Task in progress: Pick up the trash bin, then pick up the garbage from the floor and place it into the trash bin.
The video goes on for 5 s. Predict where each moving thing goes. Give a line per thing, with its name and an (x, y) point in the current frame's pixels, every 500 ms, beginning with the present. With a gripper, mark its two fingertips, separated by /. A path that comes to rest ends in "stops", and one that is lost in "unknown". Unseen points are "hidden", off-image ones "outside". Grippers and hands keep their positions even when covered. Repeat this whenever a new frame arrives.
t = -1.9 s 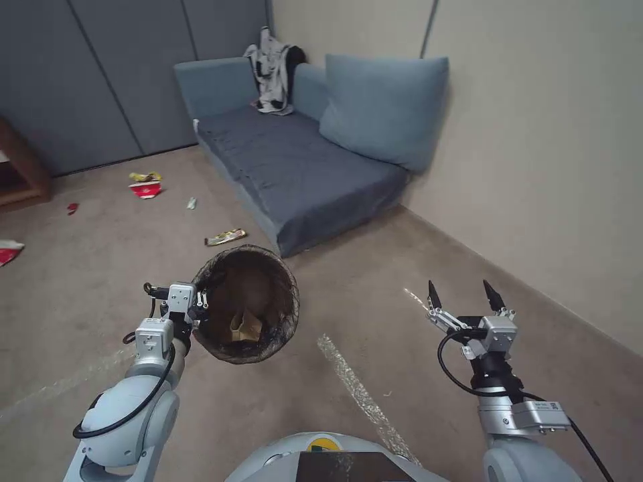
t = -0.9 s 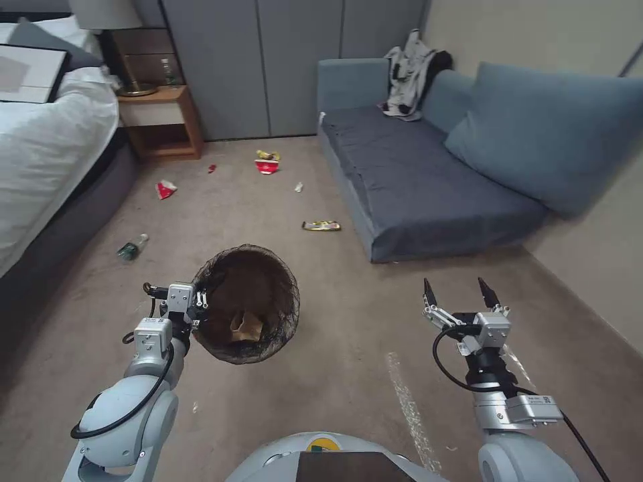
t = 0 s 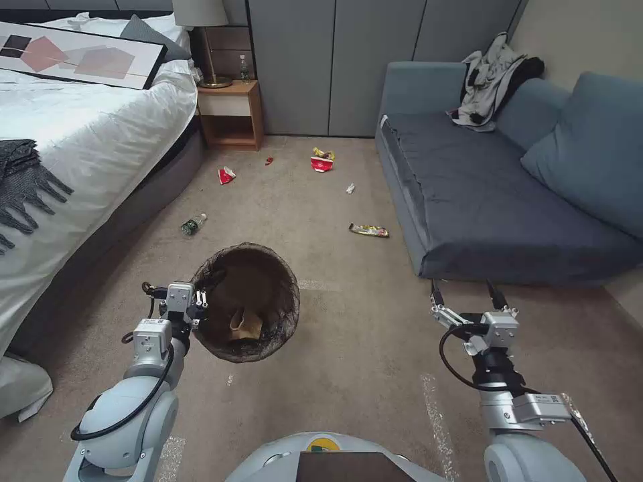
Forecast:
long foil snack wrapper: (370, 231) (371, 237) (376, 251) (379, 268) (385, 287) (392, 309) (397, 334) (403, 355) stops
crumpled white tissue: (351, 189) (352, 193) (355, 202) (355, 212) (359, 224) (363, 237) (365, 252) (368, 264) stops
robot's right gripper: (486, 283)/(434, 282) (491, 284)/(438, 282) (495, 285)/(441, 283) (496, 284)/(442, 282) (495, 284)/(441, 282) (497, 285)/(442, 283) (498, 285)/(443, 283) (497, 286)/(442, 284) (471, 284)/(426, 294) (429, 288)/(397, 302) (417, 311)/(392, 327)

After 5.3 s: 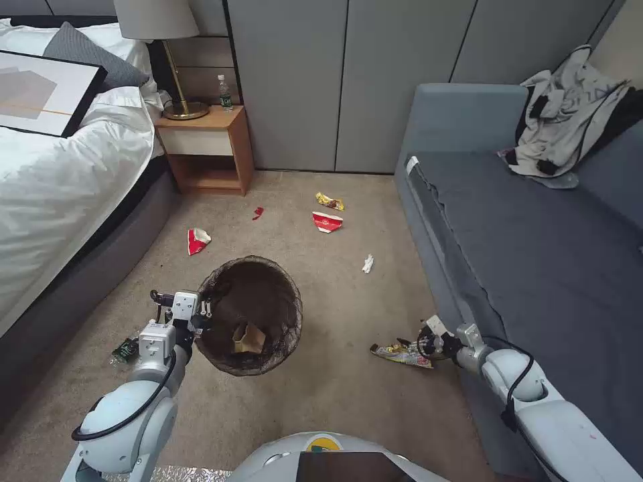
robot's right gripper: (422, 323)/(399, 340) (425, 333)/(402, 348) (416, 329)/(393, 342) (413, 336)/(390, 350) (412, 339)/(389, 354) (411, 344)/(388, 358) (409, 346)/(387, 360) (409, 349)/(387, 363) (408, 349)/(388, 362) (401, 352)/(392, 358) (394, 355)/(394, 355)

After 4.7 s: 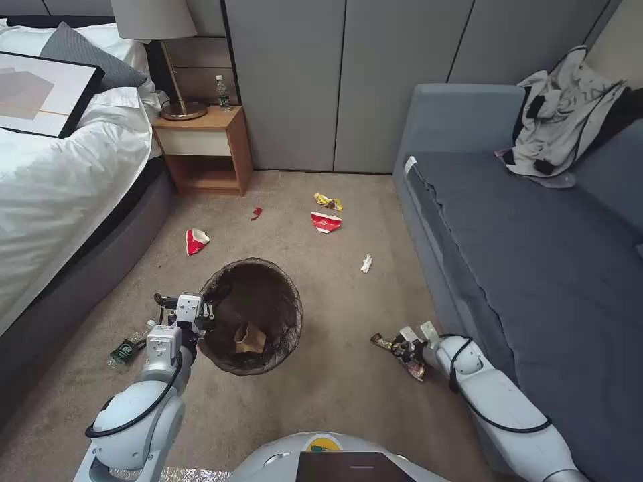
dark round trash bin: (250, 316) (251, 316) (255, 316) (263, 321) (266, 324) (266, 324) (265, 323) (265, 322) (265, 320) (265, 318) (262, 314)
long foil snack wrapper: (400, 354) (395, 345) (387, 310) (352, 272) (312, 269) (288, 293) (281, 311) (281, 319) (282, 327) (281, 326) (278, 322)
robot's left gripper: (210, 288)/(212, 288) (211, 287)/(212, 287) (215, 286)/(216, 286) (225, 288)/(227, 289) (231, 293)/(233, 293) (231, 292)/(232, 293) (231, 292)/(232, 292) (230, 290)/(231, 290) (230, 290)/(231, 290) (227, 289)/(228, 289) (224, 284)/(225, 285)
robot's right gripper: (397, 354)/(392, 357) (392, 345)/(392, 345) (385, 307)/(384, 307) (358, 264)/(358, 264) (307, 259)/(307, 259) (286, 288)/(286, 288) (276, 304)/(275, 306) (283, 297)/(266, 316) (291, 286)/(263, 318) (312, 243)/(279, 270) (374, 215)/(337, 231)

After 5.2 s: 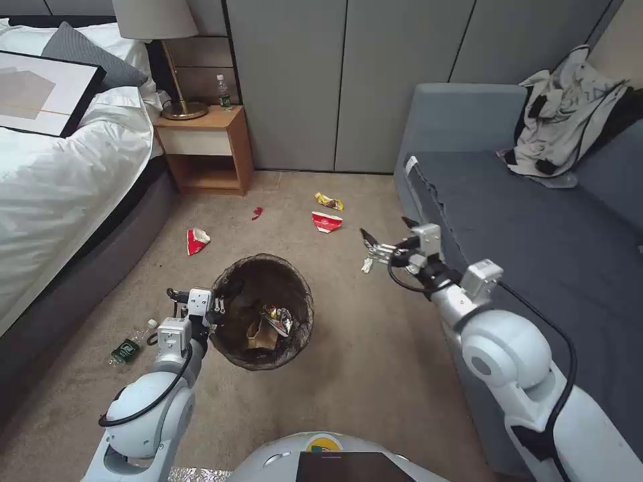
crumpled white tissue: (368, 264) (368, 264) (368, 265) (368, 272) (370, 283) (373, 296) (377, 313) (381, 331) (385, 348) (387, 356) (387, 356)
robot's left gripper: (222, 283)/(224, 284) (208, 280)/(210, 280) stops
robot's right gripper: (404, 220)/(364, 231) (458, 258)/(411, 260) (480, 279)/(429, 276) (485, 279)/(433, 276) (486, 280)/(434, 278) (483, 281)/(432, 279) (480, 281)/(429, 279) (479, 282)/(429, 280) (479, 283)/(428, 281) (466, 288)/(419, 287) (422, 291)/(384, 292)

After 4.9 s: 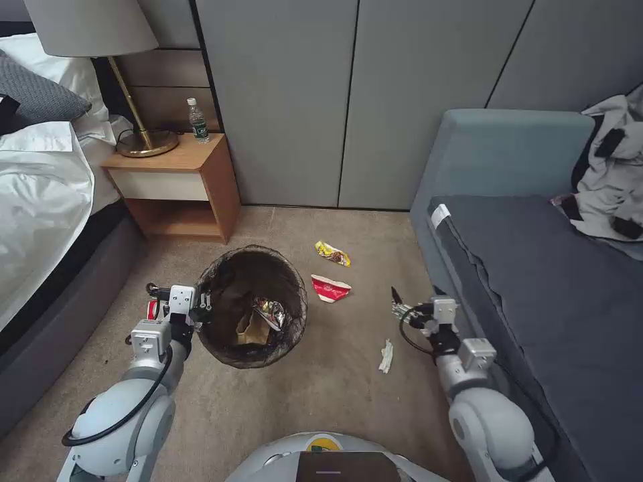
crumpled white tissue: (387, 356) (387, 356) (387, 356) (387, 356) (387, 356) (387, 356) (386, 356) (385, 356) (384, 356) (385, 346) (383, 298)
robot's right gripper: (429, 289)/(390, 290) (396, 314)/(364, 315) (392, 334)/(361, 332) (401, 348)/(371, 344) (401, 355)/(372, 350) (401, 357)/(371, 352) (401, 360)/(372, 355) (395, 359)/(376, 356) (389, 359)/(381, 358) (387, 352)/(387, 352) (386, 296)/(386, 296)

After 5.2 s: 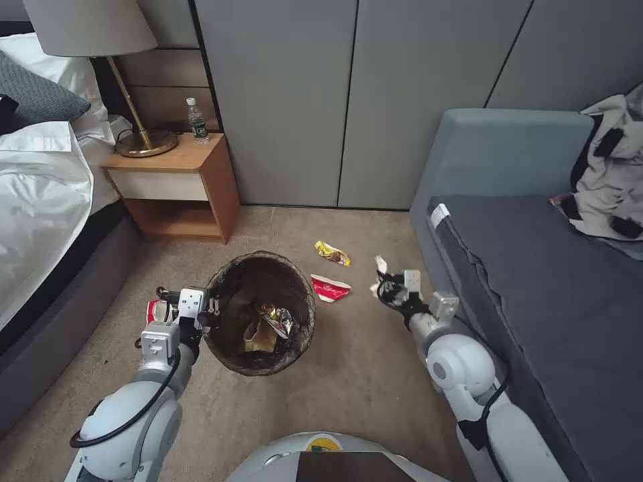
dark round trash bin: (260, 313) (260, 320) (262, 322) (264, 323) (265, 322) (265, 322) (261, 321) (254, 319) (249, 316) (247, 312) (246, 310)
long foil snack wrapper: (276, 321) (277, 329) (279, 332) (281, 334) (283, 334) (284, 334) (280, 332) (273, 329) (269, 326) (267, 321) (267, 319)
crumpled white tissue: (379, 276) (342, 239) (301, 272) (267, 301) (263, 322) (263, 331) (260, 328) (253, 325) (249, 322) (247, 317) (247, 315)
robot's left gripper: (218, 282)/(219, 282) (222, 290)/(223, 290) (227, 294)/(228, 295) (228, 293)/(229, 293) (229, 293)/(231, 293) (230, 293)/(231, 293) (228, 292)/(229, 292) (220, 291)/(221, 291) (207, 289)/(208, 289) (205, 284)/(207, 284) (204, 284)/(205, 284)
robot's right gripper: (379, 273)/(379, 273) (340, 235)/(339, 235) (285, 263)/(285, 264) (264, 301)/(263, 302) (262, 296)/(246, 309) (278, 284)/(243, 310) (324, 236)/(288, 255) (392, 233)/(354, 240) (439, 264)/(396, 265) (448, 267)/(404, 266) (445, 265)/(401, 266)

